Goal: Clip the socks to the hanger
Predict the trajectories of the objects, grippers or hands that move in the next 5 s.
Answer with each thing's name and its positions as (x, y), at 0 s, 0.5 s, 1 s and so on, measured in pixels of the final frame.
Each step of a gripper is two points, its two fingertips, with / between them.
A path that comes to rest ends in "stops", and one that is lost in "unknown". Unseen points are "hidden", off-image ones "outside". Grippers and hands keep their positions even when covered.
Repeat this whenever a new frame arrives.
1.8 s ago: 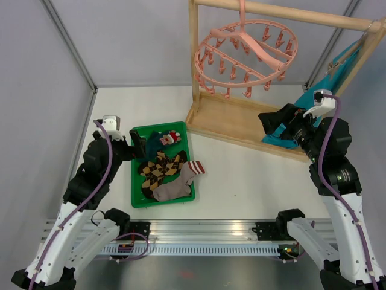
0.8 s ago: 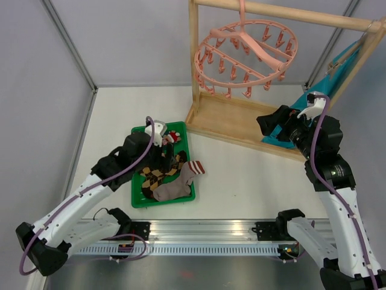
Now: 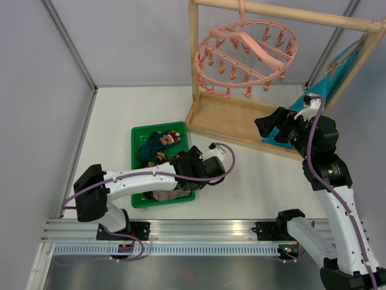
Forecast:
taupe sock with red-and-white striped cuff: (180, 183) (180, 183) (180, 183) (180, 183) (179, 182) (181, 177) (189, 163) (190, 146) (195, 141) (201, 139) (201, 140)
robot's left gripper: (184, 162)/(198, 175) (190, 165)/(200, 179) (192, 165)/(200, 176) (193, 163)/(198, 172) (194, 165)/(196, 169) (192, 160)/(192, 160) (188, 134)/(188, 134) (193, 121)/(193, 121) (205, 120)/(205, 120) (209, 120)/(209, 120) (209, 121)/(209, 121)
robot's right gripper: (257, 120)/(276, 123) (258, 120)/(277, 123) (259, 120)/(278, 123) (260, 120)/(279, 124) (260, 121)/(280, 124) (260, 121)/(280, 125) (261, 116)/(281, 120) (258, 95)/(279, 95) (248, 103)/(262, 97) (241, 101)/(256, 93) (240, 97)/(256, 89)

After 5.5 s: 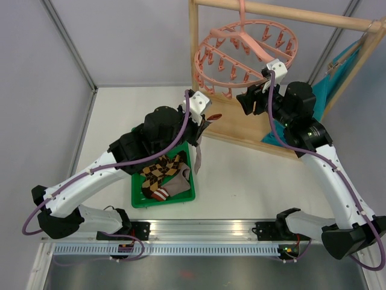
taupe sock with red-and-white striped cuff: (201, 141) (202, 140) (210, 140) (217, 138) (223, 132) (226, 126) (226, 127) (225, 126) (227, 125) stops
robot's left gripper: (208, 122)/(208, 122) (211, 122)/(211, 122) (220, 125)/(220, 125) (223, 124)/(223, 124) (226, 116)/(226, 116) (229, 113)/(229, 113) (227, 113)/(227, 113) (228, 115)/(228, 115) (229, 111)/(229, 111) (230, 110)/(230, 110) (232, 108)/(232, 108)
robot's right gripper: (238, 96)/(251, 89) (240, 93)/(247, 89) (239, 91)/(244, 88) (237, 93)/(242, 91) stops

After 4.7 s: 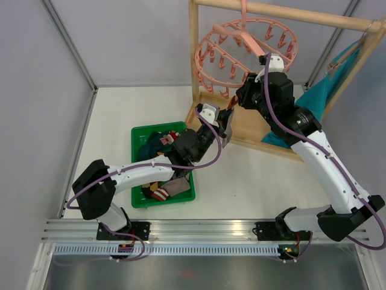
taupe sock with red-and-white striped cuff: (227, 123) (230, 125) (230, 124) (230, 123) (229, 123) (211, 113) (194, 102) (206, 111) (231, 119) (235, 120) (231, 117)
robot's left gripper: (231, 108)/(231, 108) (234, 110)/(234, 110) (234, 107)/(234, 107) (235, 108)/(235, 108) (234, 107)/(234, 107) (210, 90)/(210, 90) (197, 74)/(197, 74) (198, 82)/(200, 82) (187, 106)/(197, 107) (178, 150)/(189, 154) (173, 164)/(183, 170)
robot's right gripper: (239, 91)/(244, 92) (237, 91)/(243, 92) (237, 91)/(243, 92) (238, 91)/(243, 92) (234, 91)/(252, 92) (242, 95)/(261, 96) (245, 101)/(263, 101) (242, 109)/(260, 107) (244, 112)/(262, 110) (244, 117)/(263, 115) (245, 117)/(264, 115)

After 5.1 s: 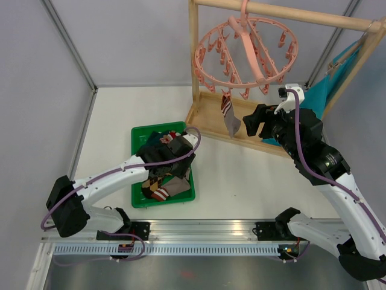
taupe sock with red-and-white striped cuff: (230, 117) (226, 117) stops
taupe sock with red-and-white striped cuff: (174, 184) (174, 184) (174, 184) (175, 182) (181, 174) (192, 166) (198, 173) (202, 181) stops
robot's left gripper: (173, 164)/(183, 171) (177, 167)/(187, 173) (177, 165)/(184, 169) (182, 167)/(183, 167) (190, 154)/(190, 154) (190, 154)/(190, 154) (209, 165)/(209, 165) (207, 178)/(216, 184) (188, 175)/(197, 173) (177, 183)/(183, 175) (177, 188)/(182, 179)

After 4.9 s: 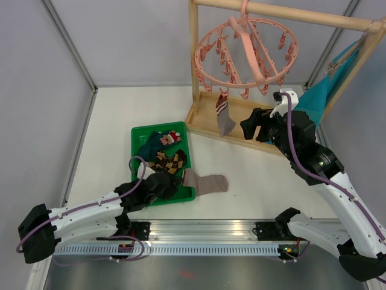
robot's left gripper: (177, 187)/(182, 179) (181, 186)/(185, 178) (180, 185)/(183, 177) (182, 183)/(185, 175) (183, 183)/(186, 174) (182, 186)/(185, 176) (184, 186)/(187, 176) (185, 183)/(188, 174) (180, 176)/(181, 173) (179, 172)/(180, 168) (181, 174)/(183, 168)

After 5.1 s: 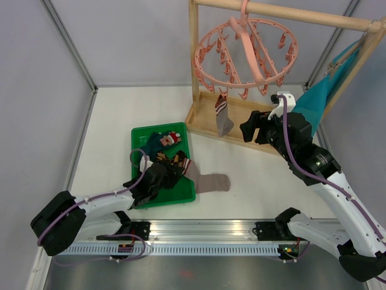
taupe sock with red-and-white striped cuff: (203, 178) (203, 178) (203, 178) (203, 178) (203, 177) (199, 166) (203, 152) (214, 150) (214, 147) (215, 150) (216, 152)
robot's left gripper: (180, 175)/(183, 168) (180, 179)/(183, 169) (185, 176)/(186, 166) (186, 173)/(187, 165) (185, 168)/(185, 166) (187, 151)/(187, 151) (208, 131)/(208, 131) (216, 136)/(216, 136) (218, 137)/(218, 137) stops
robot's right gripper: (242, 125)/(260, 123) (241, 125)/(260, 123) (241, 125)/(260, 123) (241, 125)/(260, 123) (241, 125)/(260, 123) (244, 123)/(263, 122) (247, 99)/(269, 96) (237, 107)/(256, 99) (234, 103)/(252, 95) (232, 99)/(249, 91) (237, 94)/(246, 90)

